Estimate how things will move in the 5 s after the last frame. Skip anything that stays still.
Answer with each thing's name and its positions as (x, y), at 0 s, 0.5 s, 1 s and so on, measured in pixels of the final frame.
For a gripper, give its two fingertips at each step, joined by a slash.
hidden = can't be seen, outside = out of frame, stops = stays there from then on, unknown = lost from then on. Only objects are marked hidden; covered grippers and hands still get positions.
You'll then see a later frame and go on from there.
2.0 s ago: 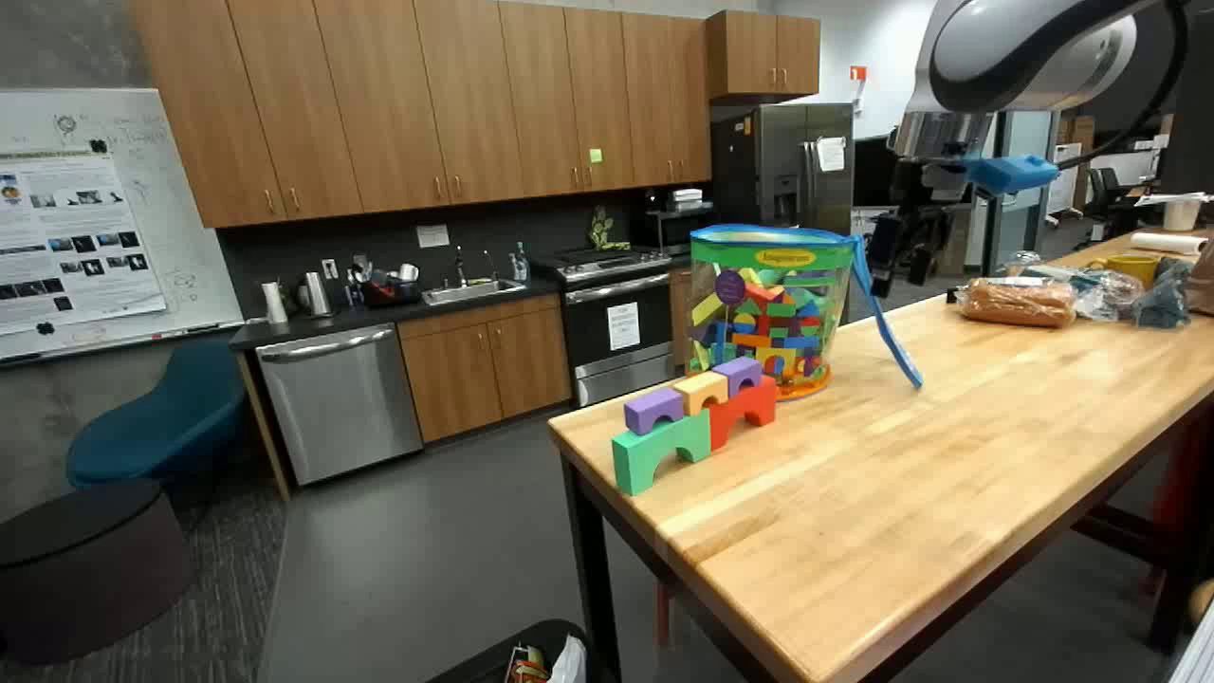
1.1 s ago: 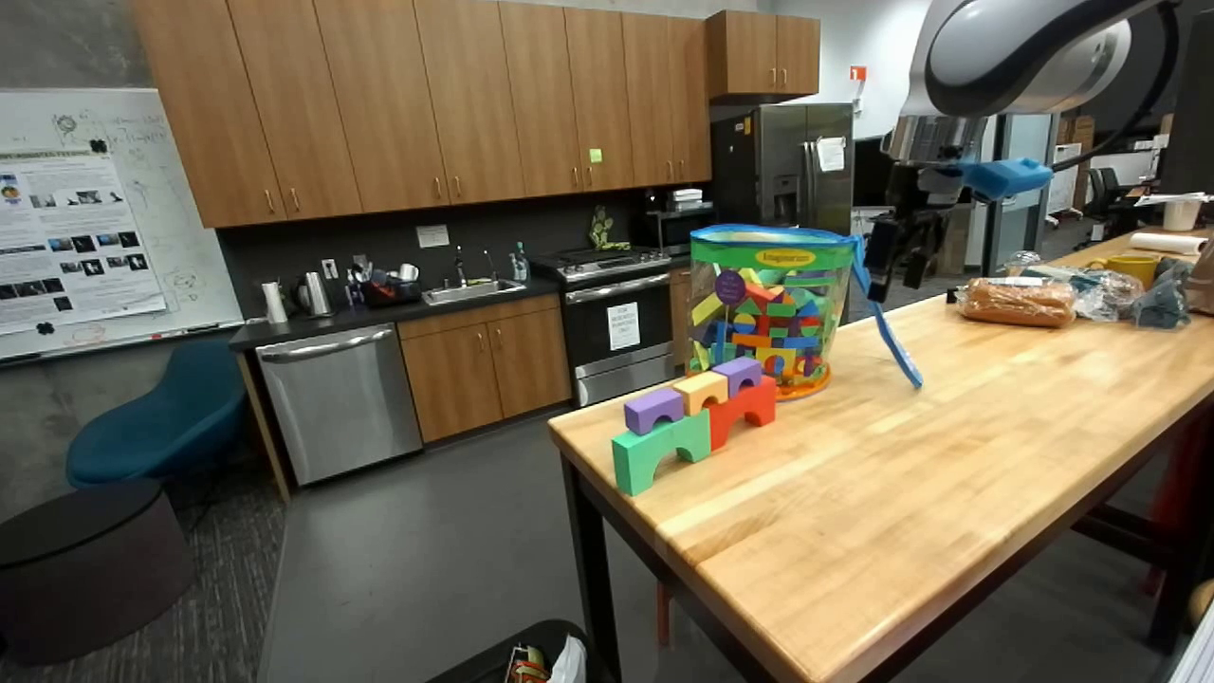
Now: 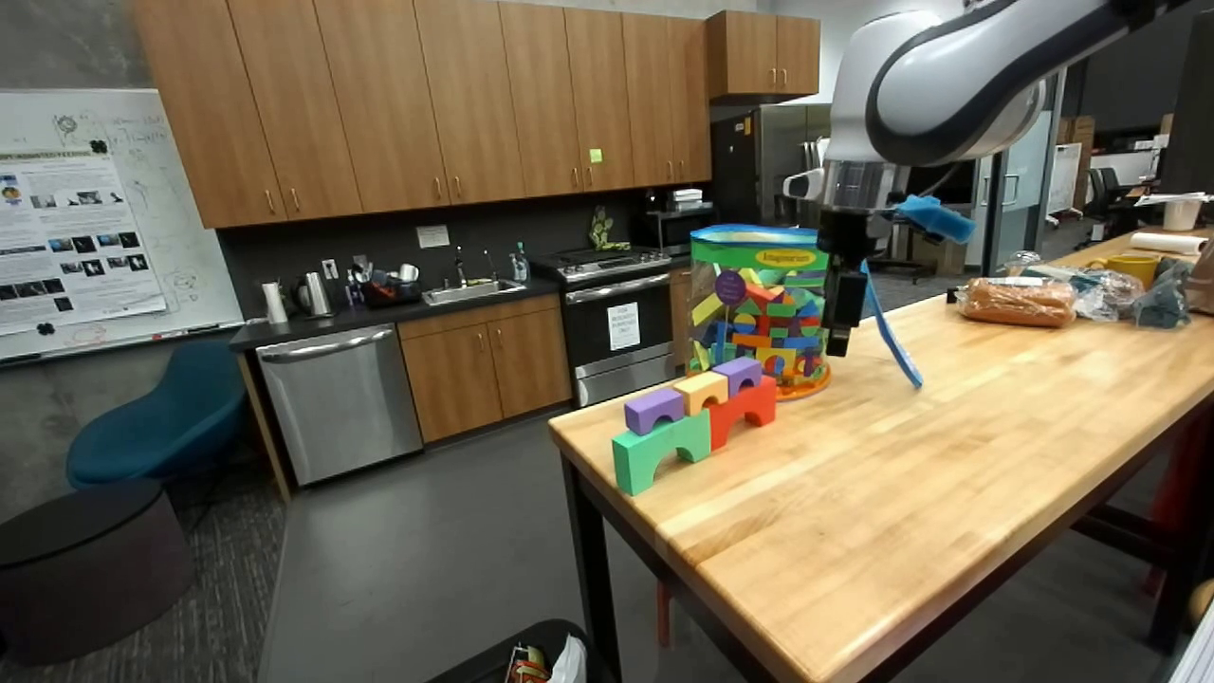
small purple arch block: (654, 410) (654, 410) (654, 410) (654, 410) (654, 410) (654, 410) (654, 410) (652, 408) (644, 419) (639, 436) (639, 436)
gripper: (828, 331)/(835, 356) (806, 348)/(840, 374) (766, 357)/(817, 379) (721, 371)/(779, 393) (678, 379)/(736, 401) (650, 399)/(706, 421) (633, 387)/(684, 409) (627, 379)/(673, 400) (639, 395)/(660, 405) (666, 401)/(667, 401) (659, 387)/(676, 394)

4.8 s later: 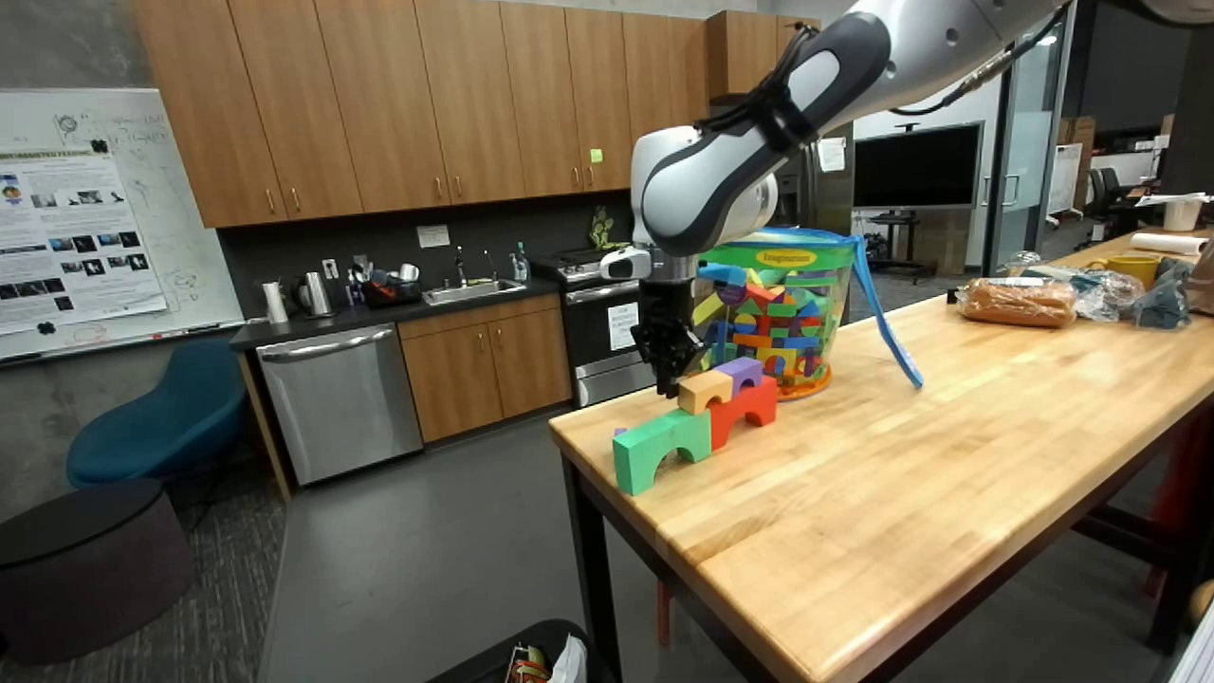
small orange arch block: (704, 391) (716, 417) (728, 443) (734, 457) stops
gripper: (664, 394)/(671, 398) (653, 379)/(682, 392) (644, 360)/(686, 379) (660, 347)/(699, 367) (704, 360)/(743, 379) (740, 359)/(785, 379) (735, 355)/(785, 375) (709, 356)/(756, 377) (709, 357)/(756, 375) (717, 366)/(750, 378) (722, 364)/(742, 372)

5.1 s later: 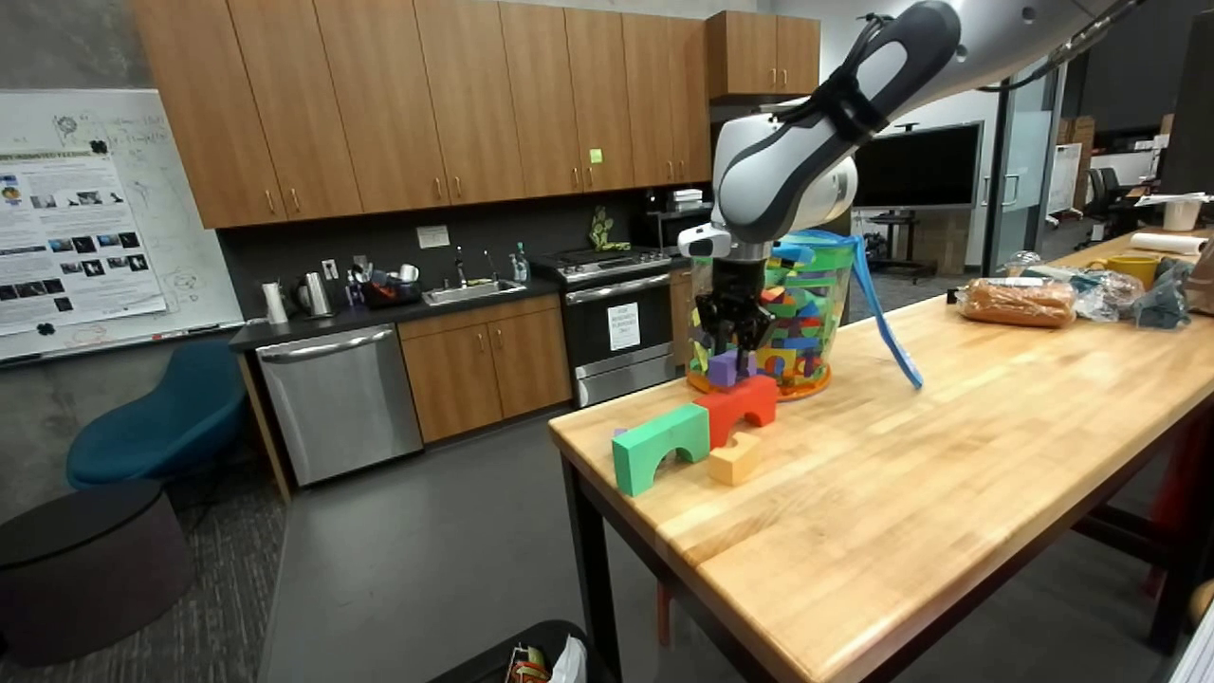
small purple arch block: (732, 368) (717, 379) (689, 395) (670, 409) (665, 412) (657, 414) (649, 414) stops
gripper: (720, 361)/(740, 369) (707, 373)/(726, 383) (677, 387)/(697, 400) (657, 402)/(679, 416) (651, 398)/(674, 412) (645, 401)/(667, 415) (637, 401)/(658, 415) (632, 400)/(652, 415) (632, 408)/(650, 422) (628, 405)/(651, 423) (625, 380)/(664, 410)

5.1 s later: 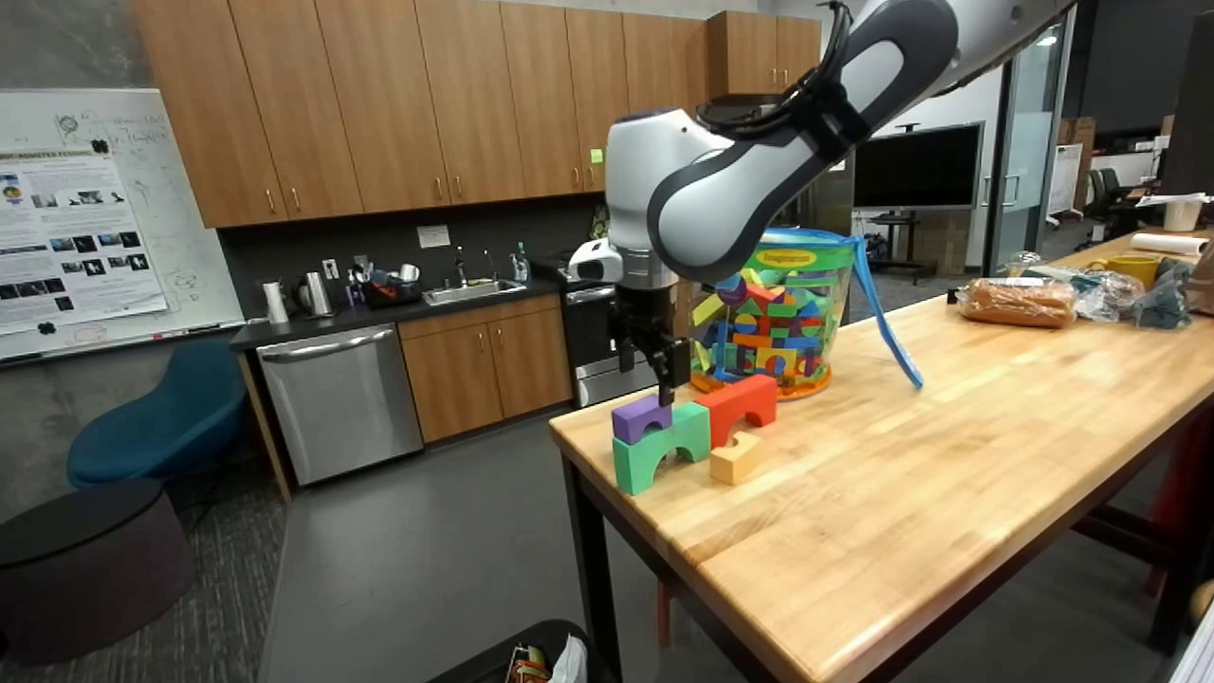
small orange arch block: (734, 457) (734, 457) (734, 457) (734, 457) (734, 457) (734, 457) (734, 457) (734, 457) (734, 457) (734, 457) (760, 450)
gripper: (627, 372)/(665, 403) (655, 337)/(691, 367) (709, 321)/(743, 351) (748, 355)/(791, 383) (766, 393)/(818, 422) (746, 411)/(800, 444) (732, 433)/(786, 466) (720, 445)/(773, 478) (713, 438)/(763, 469) (726, 450)/(762, 471) (756, 463)/(771, 471)

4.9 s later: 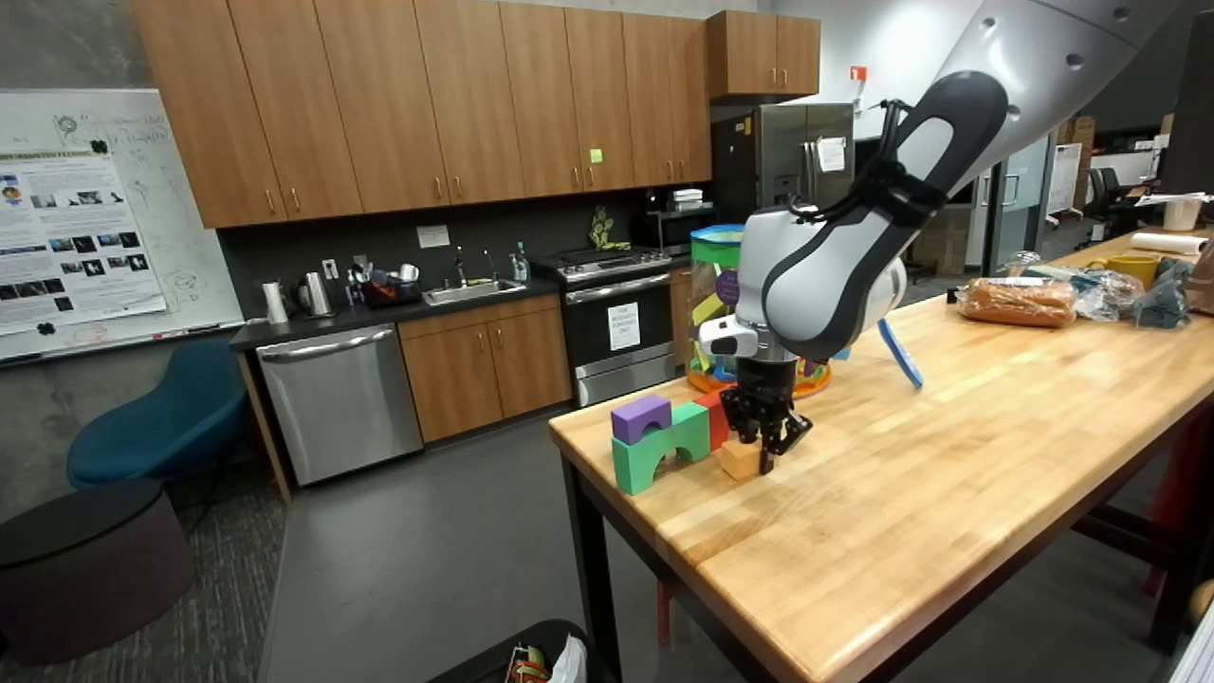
small orange arch block: (747, 455) (794, 437) (845, 445) (898, 466) (950, 486) (973, 497) (984, 504) (980, 510) (966, 500) (948, 489) (950, 487)
gripper: (749, 463)/(764, 472) (791, 452)/(807, 458) (856, 447)/(873, 451) (912, 478)/(931, 481) (960, 496)/(981, 496) (985, 507)/(1006, 506) (987, 512)/(1011, 511) (975, 511)/(1016, 509) (970, 502)/(991, 502) (950, 489)/(968, 489) (954, 487)/(972, 484)

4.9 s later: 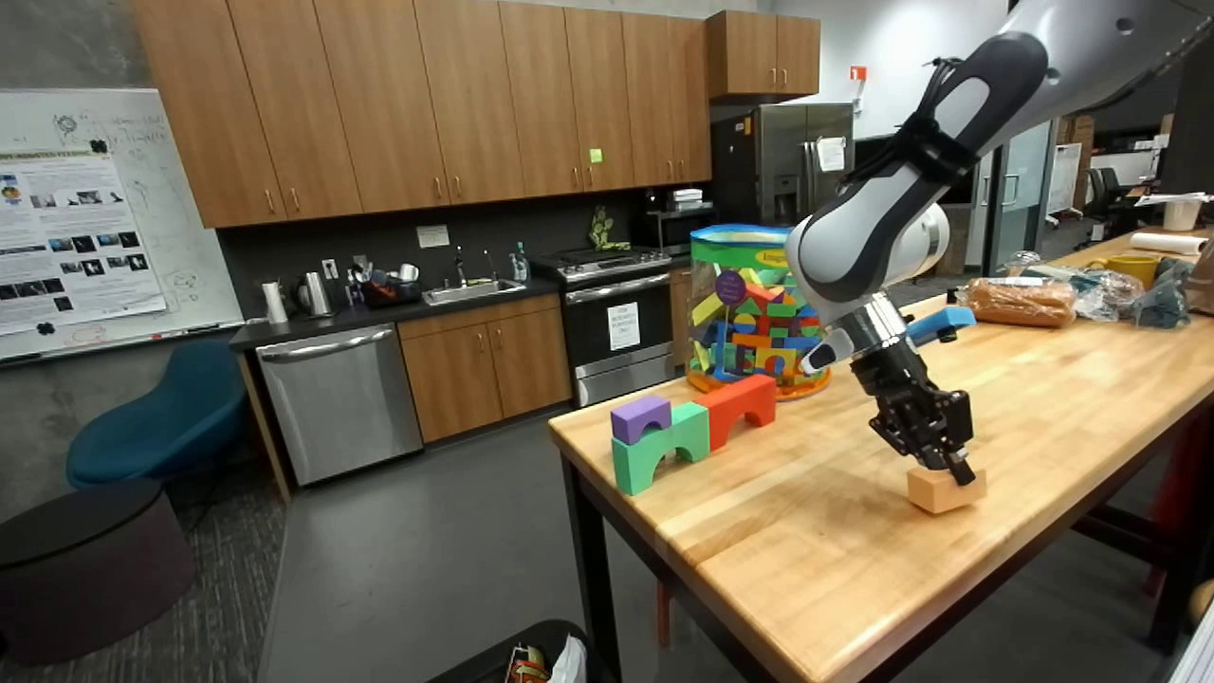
small orange arch block: (947, 486) (969, 495) (992, 504) stops
gripper: (950, 486)/(968, 484) (985, 493)/(1004, 489) (1000, 502)/(1018, 496) (1002, 506)/(1019, 501) (977, 498)/(1012, 486) (928, 478)/(983, 462) (904, 431)/(943, 426) (909, 435)/(913, 436) (901, 429)/(901, 429) (935, 405)/(935, 405) (966, 409)/(966, 409)

